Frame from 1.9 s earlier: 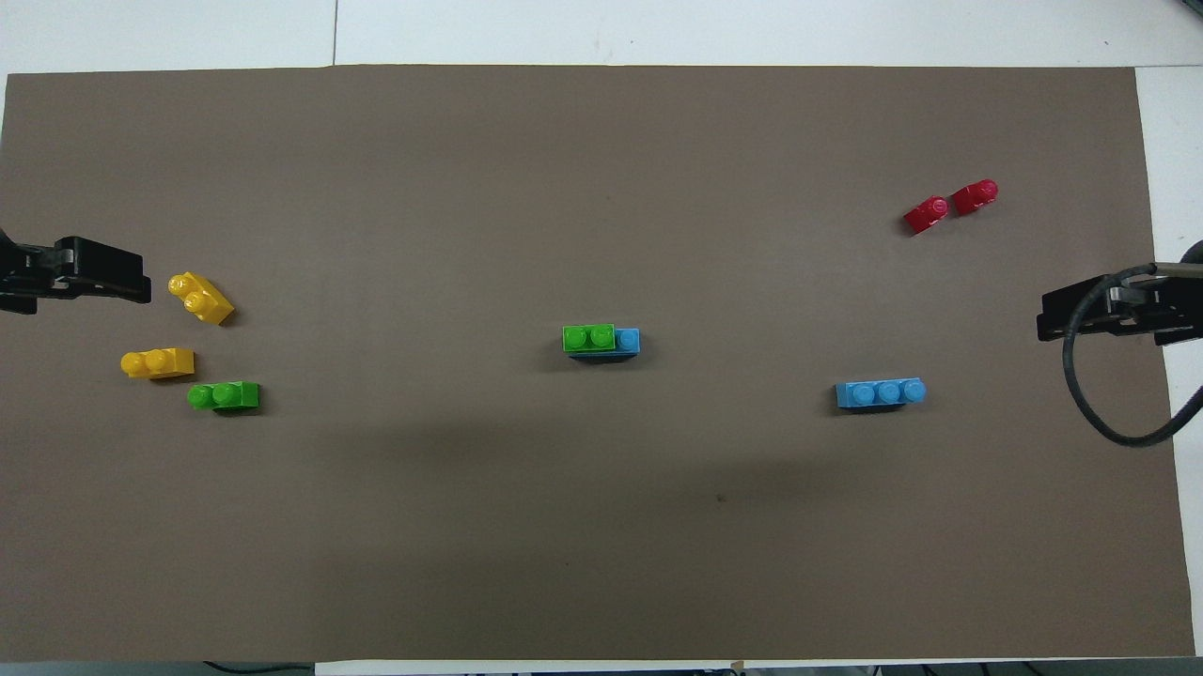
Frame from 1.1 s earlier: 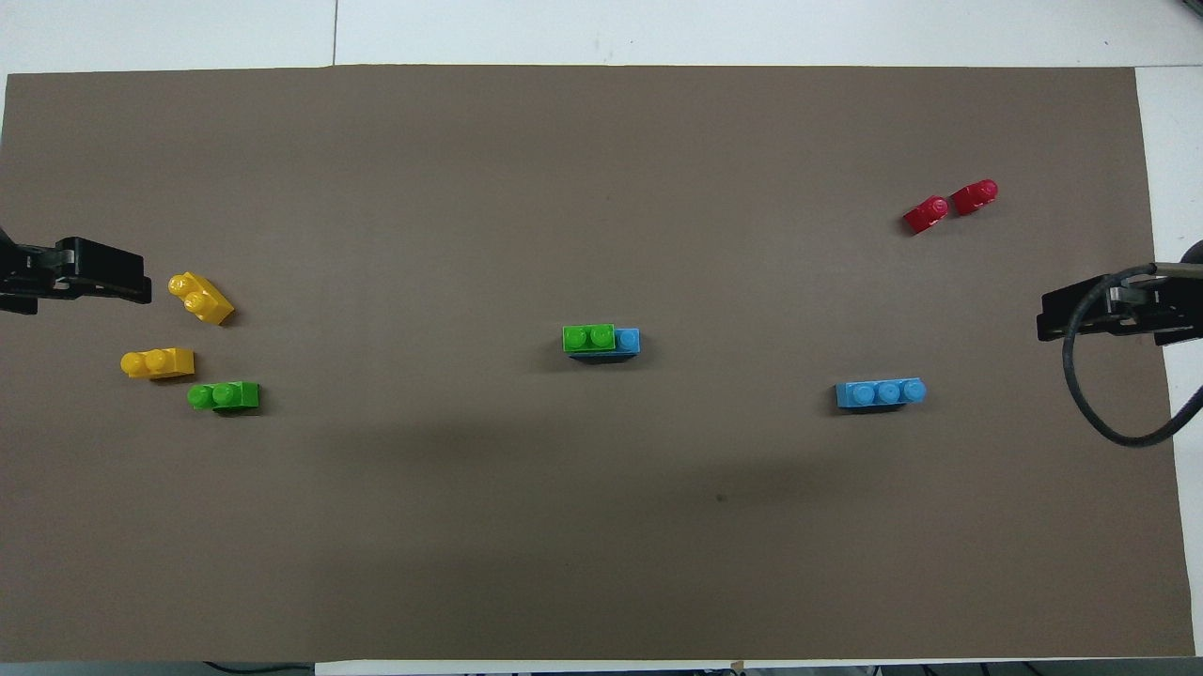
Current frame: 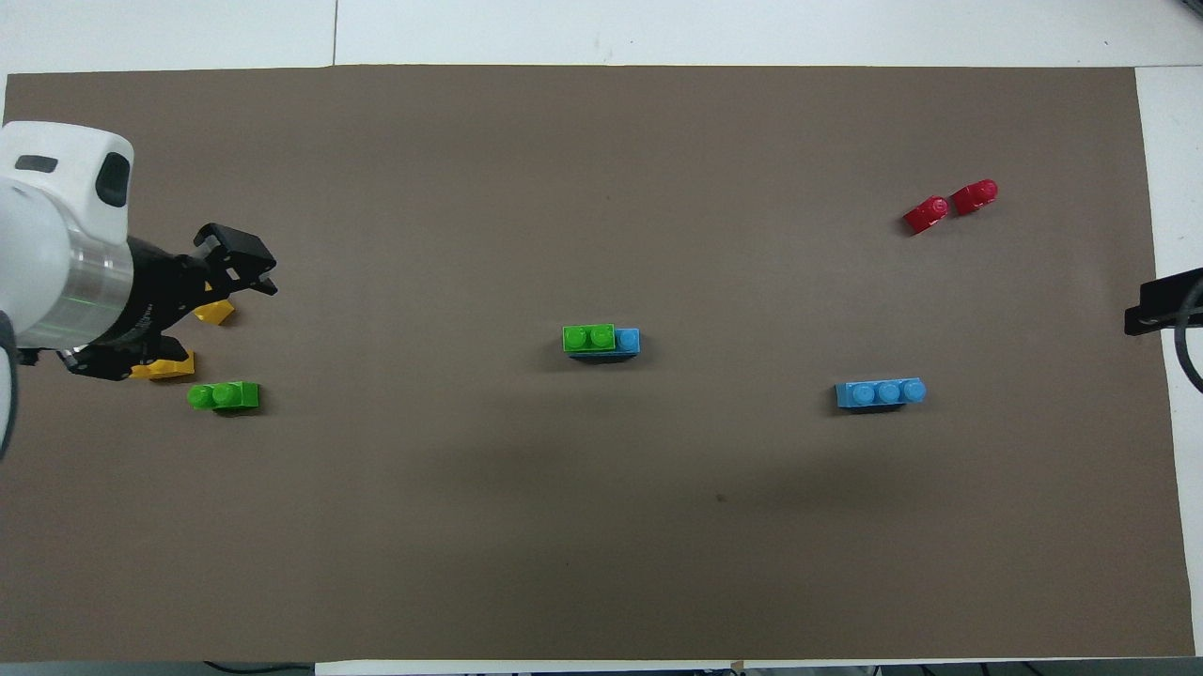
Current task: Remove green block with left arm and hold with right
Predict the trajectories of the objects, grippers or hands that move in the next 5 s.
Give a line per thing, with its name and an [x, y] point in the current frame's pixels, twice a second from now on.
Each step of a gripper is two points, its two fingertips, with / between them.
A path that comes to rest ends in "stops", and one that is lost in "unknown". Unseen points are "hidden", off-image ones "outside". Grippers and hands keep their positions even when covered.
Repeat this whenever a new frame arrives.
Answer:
robot's left gripper: [263, 284]/[181, 345] [368, 284]/[319, 368] [450, 299]/[446, 388] [514, 294]/[526, 372] [540, 292]/[555, 365] [564, 299]/[578, 368] stops
robot's right gripper: outside/[1136, 323] outside/[1095, 316] [1050, 347]/[972, 300] [862, 396]/[819, 321] [782, 407]/[762, 332] [753, 407]/[737, 335] [725, 401]/[710, 331] [695, 404]/[681, 337] [653, 398]/[643, 332] [638, 390]/[628, 325] [634, 383]/[626, 319]

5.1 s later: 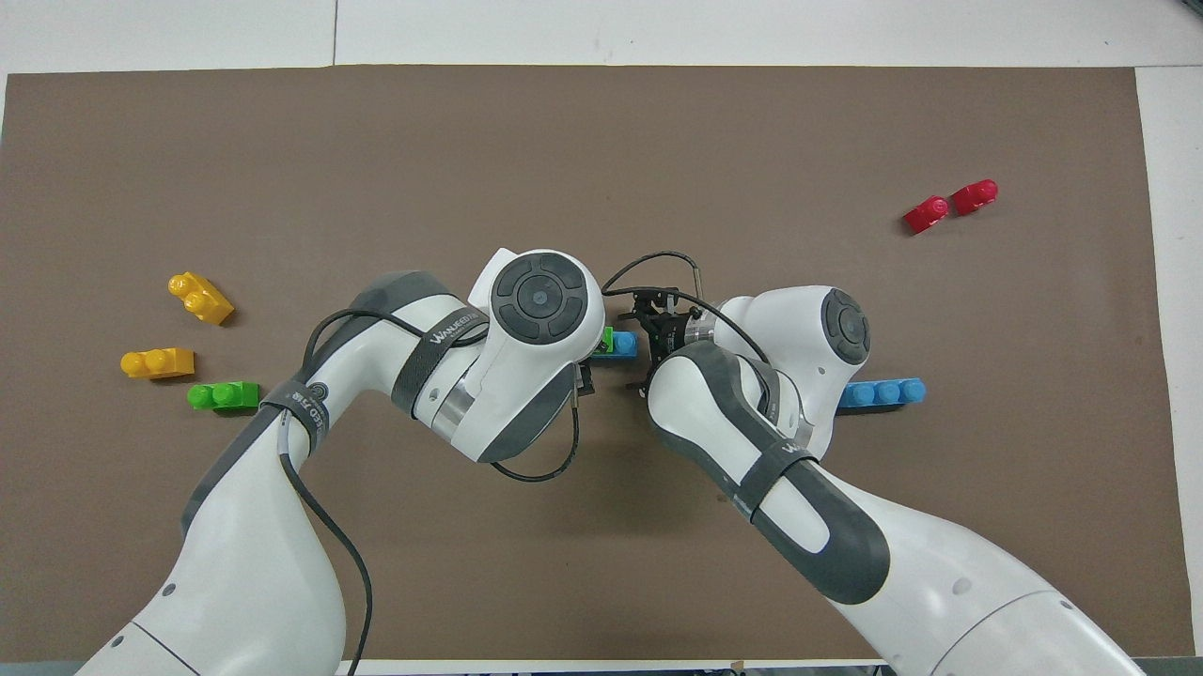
green block: [586, 340] [586, 342] [585, 345] hidden [526, 287] [466, 278] [319, 285] [274, 322] [287, 349] [299, 349] [299, 349]
blue block: [600, 346] [600, 346] [598, 347] [598, 339] [598, 340] [598, 340] [598, 340] [647, 310] [770, 245] [848, 262] [874, 280]
robot's left gripper: [562, 299]/[578, 366] [562, 302]/[577, 362] [564, 309]/[576, 361] [570, 327]/[576, 351] [523, 283]/[532, 311] [421, 265]/[428, 294] [295, 264]/[288, 292] [270, 302]/[255, 324] [291, 328]/[272, 345] stops
robot's right gripper: [632, 382]/[625, 319] [623, 363]/[619, 330] [621, 356]/[618, 333] [620, 347]/[617, 324] [620, 348]/[617, 324] [620, 348]/[617, 324] [620, 348]/[617, 325] [663, 324]/[657, 299] [791, 253]/[784, 226] [865, 268]/[856, 245] [889, 285]/[881, 262]

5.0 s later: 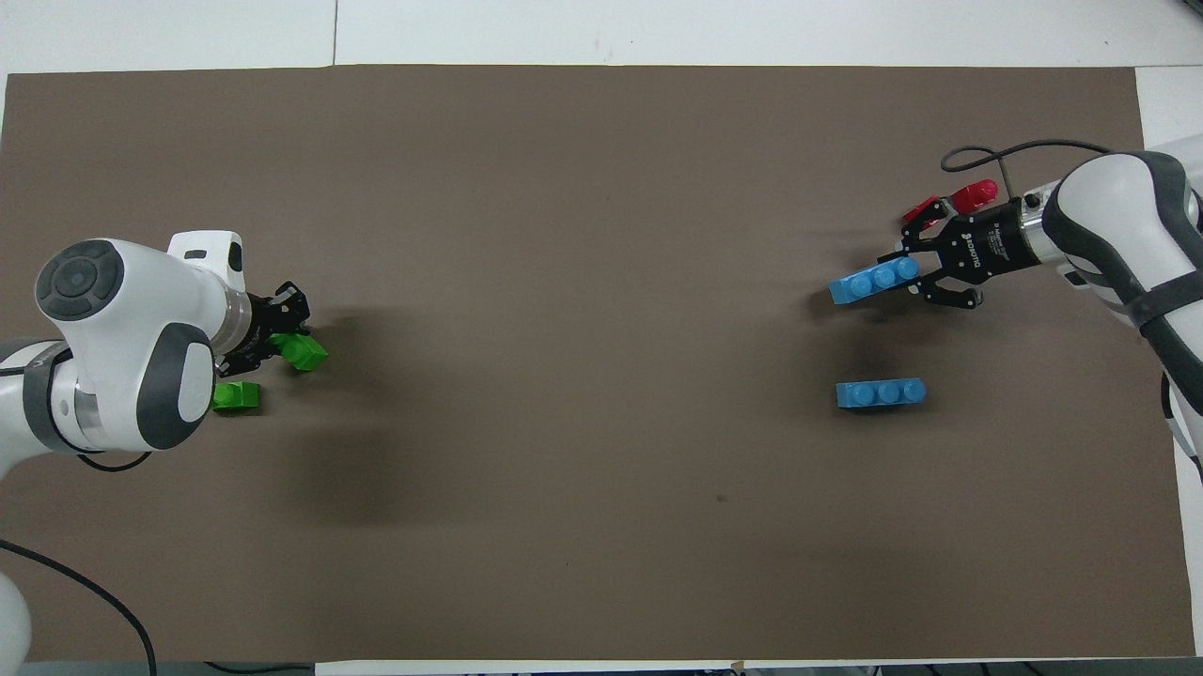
robot's left gripper: [300, 327]/[282, 344] [301, 317]/[273, 348] [274, 273]/[225, 326] [214, 253]/[132, 288] [168, 286]/[69, 302] [152, 288]/[49, 305] stops
robot's right gripper: [888, 284]/[880, 261] [890, 300]/[882, 278] [890, 300]/[883, 278] [900, 302]/[877, 241] [936, 288]/[898, 223] [969, 283]/[915, 224] [995, 280]/[928, 238] [1031, 283]/[954, 251] [1061, 298]/[976, 279] [1099, 333]/[999, 324] [1113, 341]/[1010, 333]

